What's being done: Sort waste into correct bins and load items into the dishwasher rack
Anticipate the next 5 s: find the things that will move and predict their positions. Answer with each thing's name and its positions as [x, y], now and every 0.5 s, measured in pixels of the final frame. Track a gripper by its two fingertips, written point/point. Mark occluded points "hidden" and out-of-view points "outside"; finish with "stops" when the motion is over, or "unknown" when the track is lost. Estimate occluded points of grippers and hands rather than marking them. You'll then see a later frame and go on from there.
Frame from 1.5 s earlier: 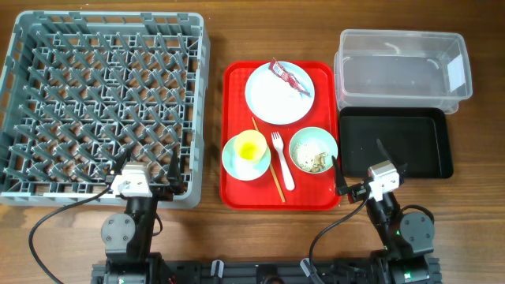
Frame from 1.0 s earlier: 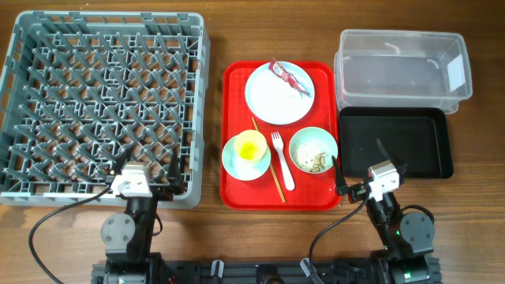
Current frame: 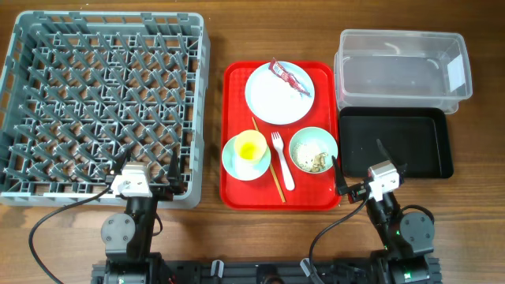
crumpled white napkin: [280, 92] [280, 92] [280, 92] [280, 92] [280, 92] [280, 92] [280, 92] hidden [283, 104] [330, 84] [375, 64]
robot's left gripper: [130, 149]/[173, 151] [129, 149]/[172, 150] [128, 146]/[170, 144] [131, 134]/[173, 129] [138, 133]/[179, 129] stops
robot's right gripper: [334, 156]/[376, 140] [335, 155]/[377, 141] [340, 145]/[382, 134] [327, 111]/[367, 102] [314, 102]/[350, 90] [290, 66]/[327, 53] [261, 81]/[284, 69] [266, 89]/[286, 81] [278, 91]/[280, 90] [332, 35]/[336, 34] [374, 38]/[386, 42]

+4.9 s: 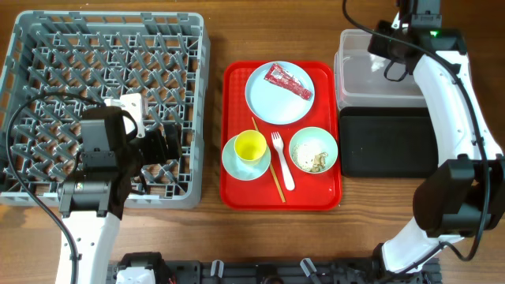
red wrapper: [288, 81] [288, 81] [288, 81] [291, 81] [315, 51] [358, 58] [357, 66] stops
crumpled white napkin: [376, 63] [370, 68] [365, 72] stops
robot's right gripper: [377, 40]/[390, 43] [318, 40]/[339, 41] [283, 76]/[304, 71] [286, 90]/[300, 87] [298, 79]/[298, 79] [376, 54]/[391, 64] [366, 58]/[392, 70] [340, 120]/[367, 124] [286, 146]/[305, 143] [283, 156]/[293, 156] [290, 156]/[291, 156]

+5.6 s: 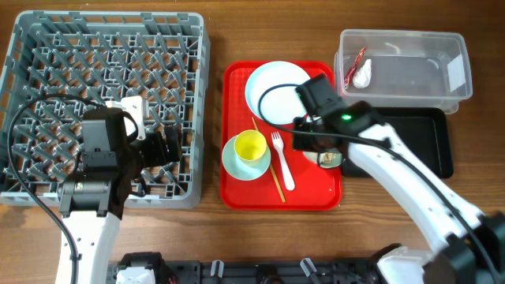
pale green bowl: [324, 145] [370, 132] [374, 138] [378, 127] [381, 115] [383, 112] [385, 107] [383, 101] [377, 52] [368, 26] [330, 38]
rice and food scraps: [323, 152] [368, 138] [380, 147] stops
robot's right gripper: [305, 138]/[305, 138] [353, 118]/[353, 119] [370, 124]/[370, 125] [380, 113]/[380, 114] [396, 102]/[396, 102] [399, 97]/[399, 98] [397, 95]/[397, 95] [393, 91]/[393, 91] [380, 49]/[380, 49] [375, 15]/[375, 16] [317, 38]/[318, 38]

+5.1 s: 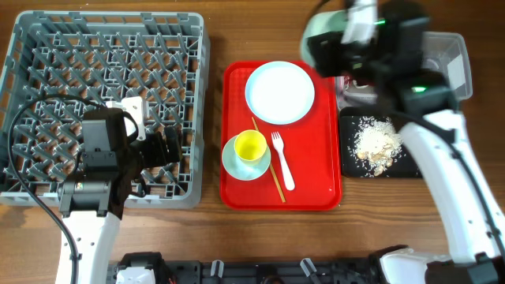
pale green bowl: [325, 39] [285, 72] [283, 93] stops
yellow cup: [250, 148] [250, 148] [250, 148] [250, 148] [250, 147] [253, 147] [259, 145] [262, 118] [253, 112] [245, 115] [244, 116]
robot's left gripper: [139, 138]/[179, 134] [139, 138]/[179, 134] [139, 138]/[179, 134] [139, 138]/[179, 134] [139, 138]/[179, 134] [139, 138]/[179, 134] [139, 138]/[179, 134] [154, 136]/[191, 133] [217, 111]/[238, 122] [245, 109]/[252, 136] [247, 113]/[251, 137]
robot's right gripper: [306, 43]/[307, 43] [268, 83]/[268, 83] [269, 99]/[271, 98] [261, 102]/[273, 99] [257, 138]/[269, 135] [265, 147]/[270, 146] [271, 150]/[271, 150] [276, 117]/[276, 117] [268, 113]/[268, 113] [256, 117]/[256, 117] [255, 118]/[255, 118]

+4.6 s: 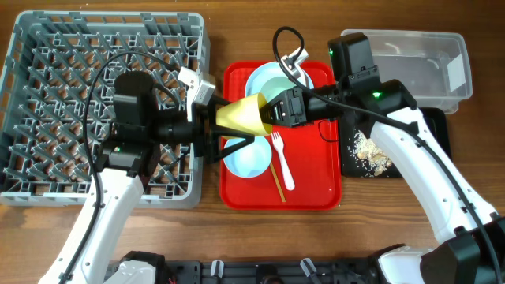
yellow cup: [244, 116] [244, 116] [243, 115] [241, 113] [241, 112] [227, 109] [214, 105] [185, 106] [145, 120] [130, 143] [134, 150]
robot's left gripper: [246, 112]/[252, 138] [247, 112]/[251, 136] [248, 107]/[251, 131] [249, 104]/[251, 128] [249, 104]/[250, 123] [249, 104]/[250, 121] [232, 103]/[237, 113] [176, 114]/[188, 110] [127, 128]/[146, 118] [119, 146]/[139, 136] [123, 154]/[143, 144]
robot's right gripper: [255, 117]/[255, 117] [255, 118]/[255, 118] [255, 120]/[255, 120] [251, 114]/[251, 114] [251, 115]/[251, 115] [250, 114]/[252, 115] [264, 99]/[268, 101] [308, 117]/[317, 119] [330, 125]/[341, 126] [334, 124]/[350, 125] [335, 124]/[350, 125]

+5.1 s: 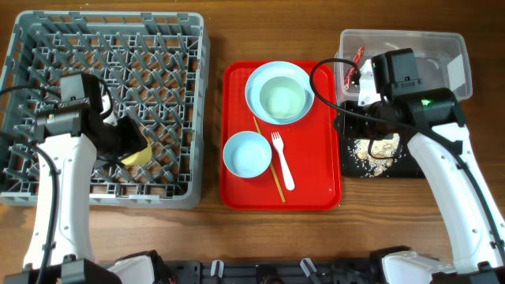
yellow cup: [134, 151] [139, 150] [142, 149] [148, 155] stops
light blue bowl: [247, 155] [247, 155] [247, 155] [247, 155] [247, 155] [247, 155] [247, 155] [247, 155] [240, 148] [204, 115] [175, 86]
robot's left gripper: [124, 154]/[144, 144] [132, 155]/[151, 145] [129, 153]/[155, 139] [124, 156]/[159, 137] [131, 125]/[166, 109] [202, 108]/[236, 106] [255, 146]/[284, 156] [264, 165]/[270, 168] [265, 163]/[265, 163] [232, 106]/[232, 106] [184, 82]/[184, 82]
robot's right gripper: [335, 124]/[350, 125] [335, 124]/[350, 125] [335, 124]/[350, 125] [335, 124]/[350, 125] [319, 122]/[357, 125] [350, 110]/[386, 127] [356, 110]/[390, 129] stops

